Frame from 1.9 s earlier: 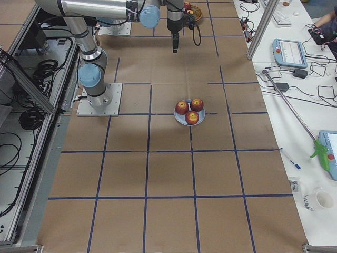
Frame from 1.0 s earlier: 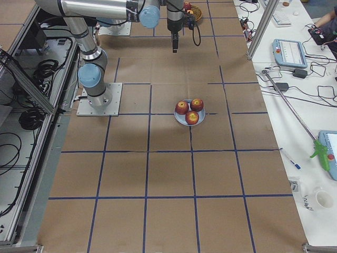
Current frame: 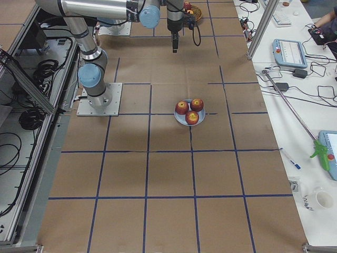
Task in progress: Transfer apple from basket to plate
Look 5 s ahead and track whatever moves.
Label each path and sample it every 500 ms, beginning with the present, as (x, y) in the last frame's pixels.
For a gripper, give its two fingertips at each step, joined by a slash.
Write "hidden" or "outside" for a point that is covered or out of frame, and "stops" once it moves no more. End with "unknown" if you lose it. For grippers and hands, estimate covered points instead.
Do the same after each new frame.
red-yellow apple: (190, 13) (190, 13) (190, 13) (190, 13) (190, 13) (191, 12) (193, 11) (191, 23) (188, 47) (187, 54) (187, 54)
robot's left gripper: outside outside outside/(184, 2) (190, 3)/(187, 8) (189, 9)/(186, 14) (189, 14)/(187, 18) (190, 8)/(189, 11) (191, 23)/(190, 27) (186, 49)/(185, 53) (186, 52)/(185, 57) (187, 48)/(186, 56)

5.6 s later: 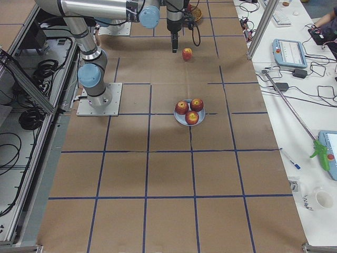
red-yellow apple: (187, 54) (187, 54) (187, 54) (187, 54) (187, 54) (187, 54) (188, 52) (189, 53) (189, 62) (189, 70) (189, 82)
robot's left gripper: (185, 8)/(183, 15) outside outside outside outside stops
robot's right gripper: (174, 42)/(174, 53) (175, 41)/(175, 51) (180, 33)/(180, 42) (186, 33)/(186, 41) (188, 44)/(188, 52) (187, 50)/(188, 58) (188, 54)/(188, 59) (190, 47)/(190, 52) (190, 49)/(190, 54) (189, 70)/(190, 76) (187, 89)/(189, 96)

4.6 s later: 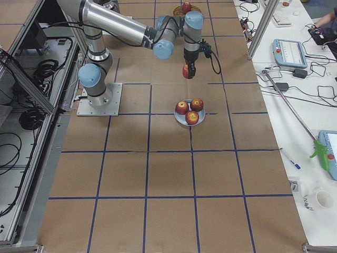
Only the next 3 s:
red-yellow apple: (189, 72) (189, 83) (189, 95) (190, 105) stops
robot's right gripper: (188, 73)/(190, 79) (187, 91)/(189, 98) (188, 102)/(190, 109) (189, 104)/(191, 112) (189, 98)/(193, 110) (187, 77)/(192, 89) (179, 50)/(180, 62)

